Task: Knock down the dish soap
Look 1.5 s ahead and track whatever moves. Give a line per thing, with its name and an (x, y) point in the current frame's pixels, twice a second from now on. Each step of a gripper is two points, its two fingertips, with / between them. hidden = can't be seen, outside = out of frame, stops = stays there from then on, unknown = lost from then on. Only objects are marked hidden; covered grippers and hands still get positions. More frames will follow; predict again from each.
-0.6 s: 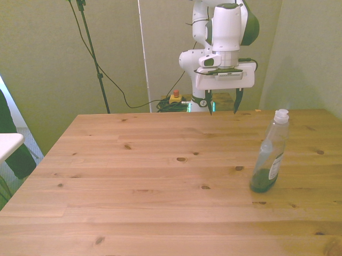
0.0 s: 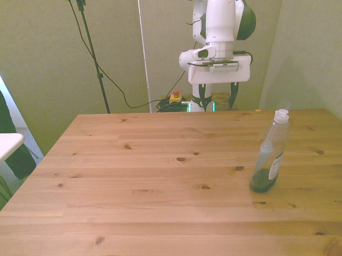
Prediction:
white robot gripper with black fingers: (205, 111)/(230, 110) (223, 124)/(239, 122) (236, 133)/(244, 132) (246, 140)/(248, 140)

